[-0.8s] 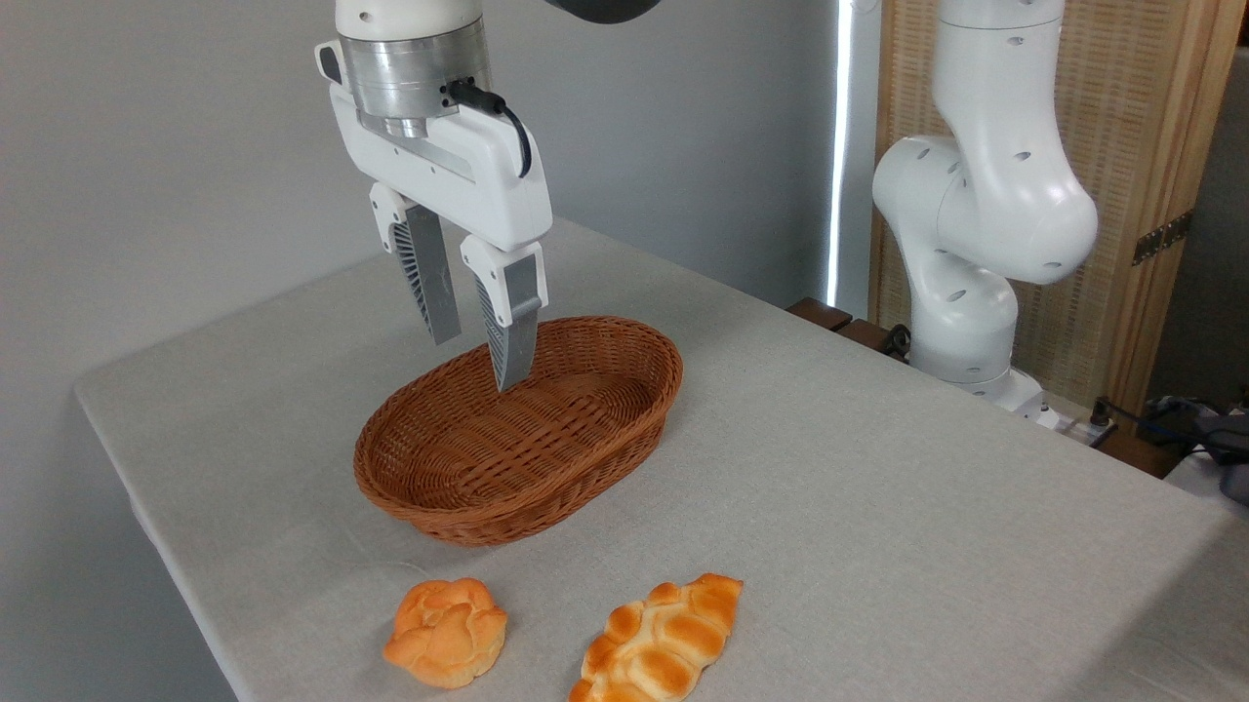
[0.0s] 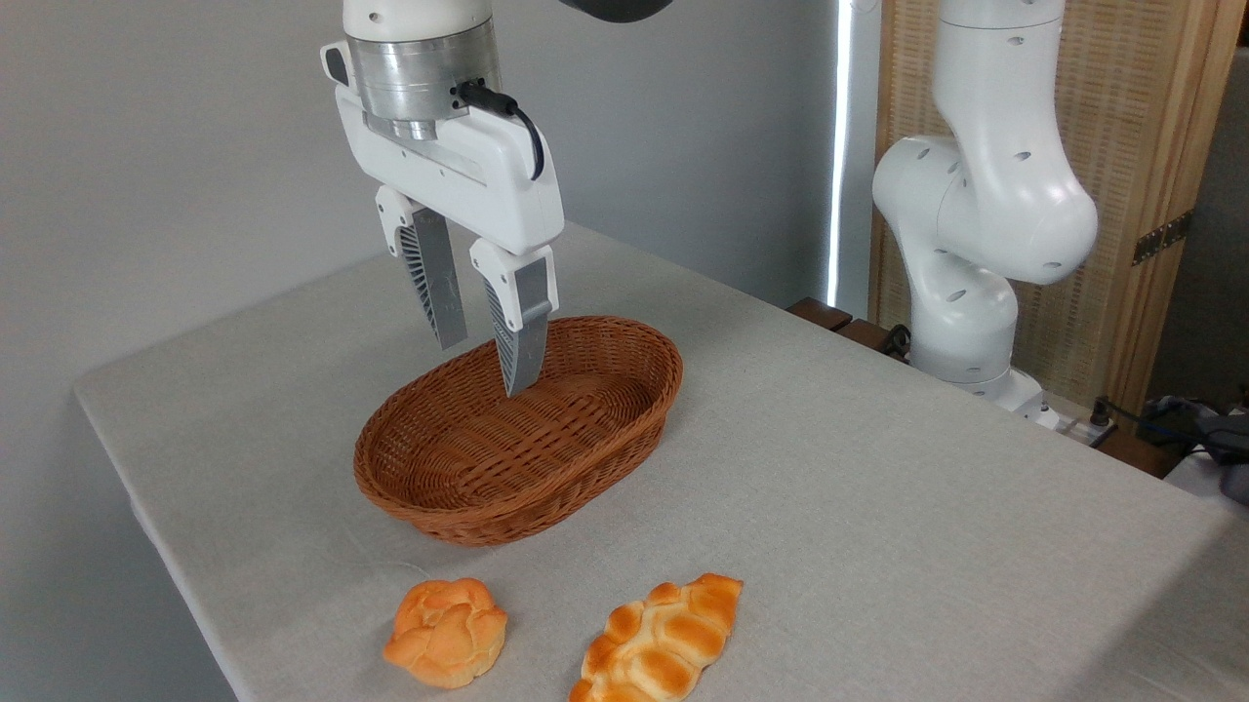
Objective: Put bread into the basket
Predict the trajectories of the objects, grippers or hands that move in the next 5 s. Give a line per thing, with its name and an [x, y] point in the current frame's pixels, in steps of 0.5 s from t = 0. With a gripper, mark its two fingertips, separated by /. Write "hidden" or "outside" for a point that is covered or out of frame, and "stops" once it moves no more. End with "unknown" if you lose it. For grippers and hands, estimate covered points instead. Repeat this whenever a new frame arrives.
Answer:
round orange bread bun: [445, 632] [445, 632] [445, 632] [445, 632] [447, 637] [446, 645] [434, 639] [425, 604] [427, 522] [455, 413] [449, 433]
robot gripper: [451, 345]/[515, 394] [438, 350]/[502, 400] [425, 355]/[489, 407] [403, 444]/[470, 498] [411, 561]/[480, 618] [434, 613]/[503, 674] [416, 621]/[475, 675] [414, 590]/[460, 629] [417, 503]/[465, 539] [446, 398]/[489, 430] [440, 416]/[485, 451]

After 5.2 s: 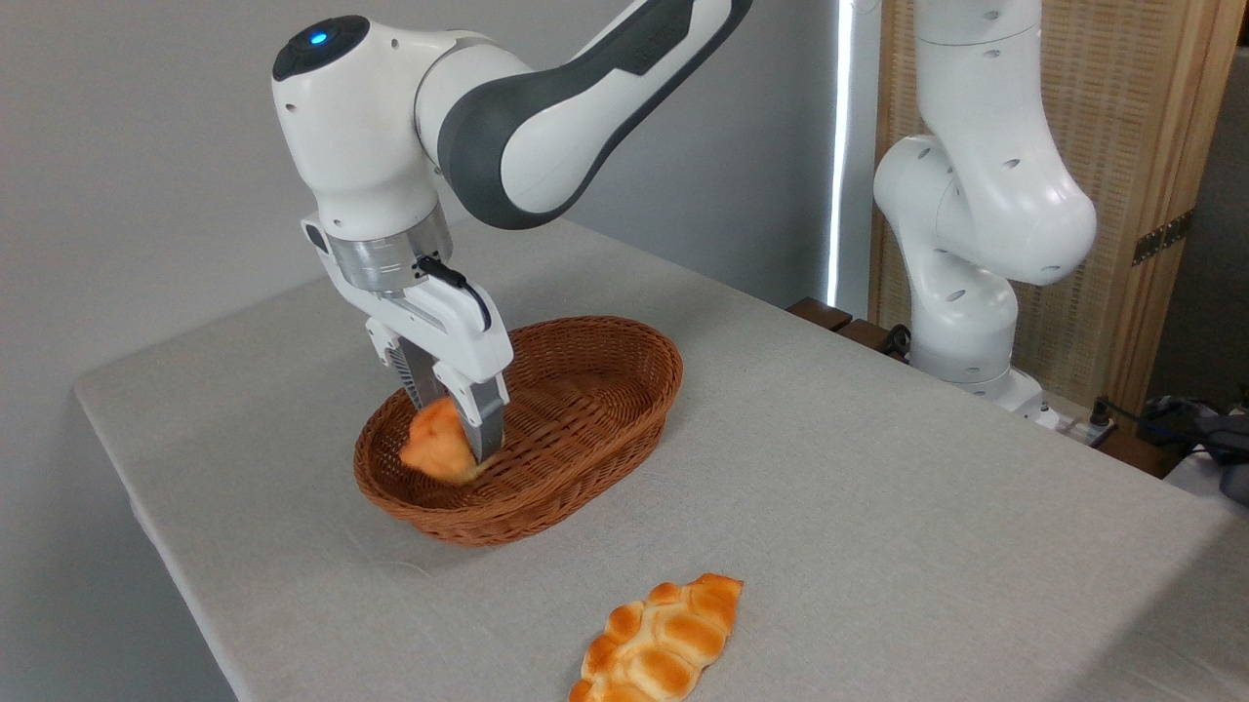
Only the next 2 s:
round orange bread bun: [447, 441] [492, 449] stops
robot gripper: [437, 423]/[484, 460] [428, 423]/[489, 463] [412, 409]/[484, 456] [433, 365]/[496, 417] [443, 341]/[500, 396]

